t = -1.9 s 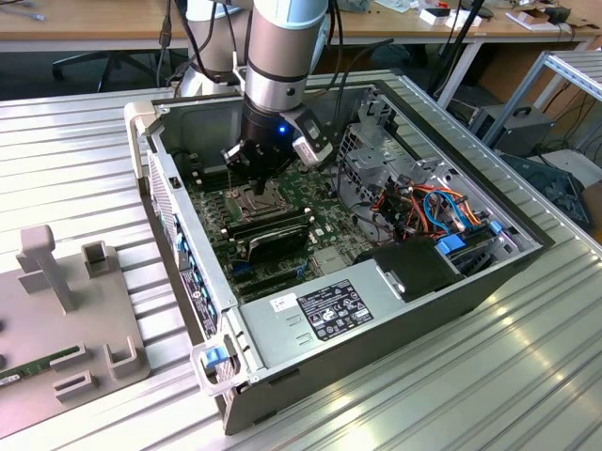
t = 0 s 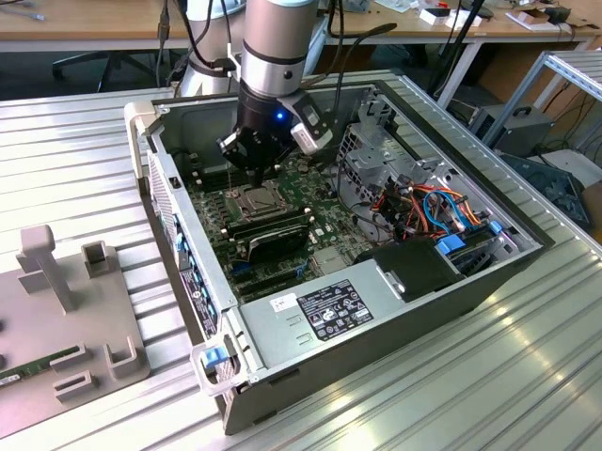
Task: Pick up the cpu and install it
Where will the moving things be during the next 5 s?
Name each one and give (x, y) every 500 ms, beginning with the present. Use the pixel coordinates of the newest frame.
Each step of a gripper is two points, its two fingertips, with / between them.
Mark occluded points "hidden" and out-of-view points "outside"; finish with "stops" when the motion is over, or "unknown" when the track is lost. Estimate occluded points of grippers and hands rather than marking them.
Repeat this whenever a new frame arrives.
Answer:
thin metal CPU socket lever: (229, 179) (229, 179) (229, 179) (229, 179) (229, 179) (229, 179) (229, 179) (229, 179) (230, 179) (232, 177) (242, 177)
gripper: (256, 182)/(256, 182) (256, 182)/(256, 182) (249, 184)/(248, 184) (242, 185)/(241, 185) (234, 187)/(234, 187) (231, 183)/(231, 183) (229, 180)/(229, 180) (227, 177)/(227, 177) (224, 173)/(224, 173) (225, 170)/(225, 171) (232, 170)/(232, 170)

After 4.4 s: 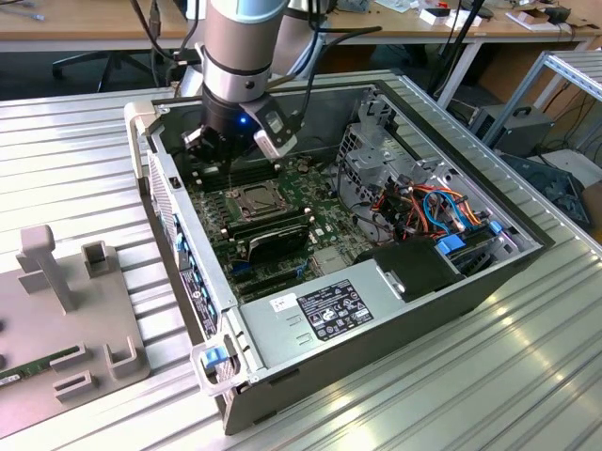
thin metal CPU socket lever: (230, 178) (240, 177) (246, 177) stops
gripper: (224, 170)/(224, 171) (230, 170)/(230, 170) (233, 170)/(233, 170) (235, 170)/(235, 170) (236, 168)/(236, 169) (239, 167)/(239, 167) (243, 167)/(243, 167) stops

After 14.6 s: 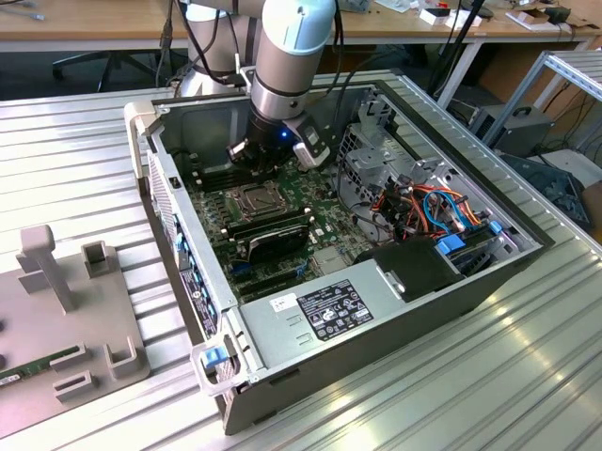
gripper: (260, 179)/(259, 179) (260, 177)/(260, 177) (261, 175)/(261, 175) (263, 179)/(263, 179) (265, 182)/(265, 182) (262, 184)/(262, 184) (262, 186)/(262, 186) stops

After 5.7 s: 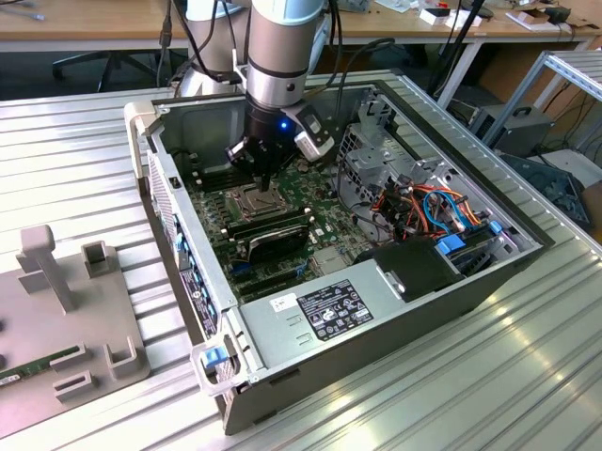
gripper: (263, 187)/(263, 187) (264, 189)/(264, 189) (264, 192)/(264, 192) (263, 192)/(263, 192) (263, 192)/(262, 192) (263, 191)/(262, 192) (265, 185)/(265, 185) (271, 183)/(271, 183) (274, 188)/(274, 188) stops

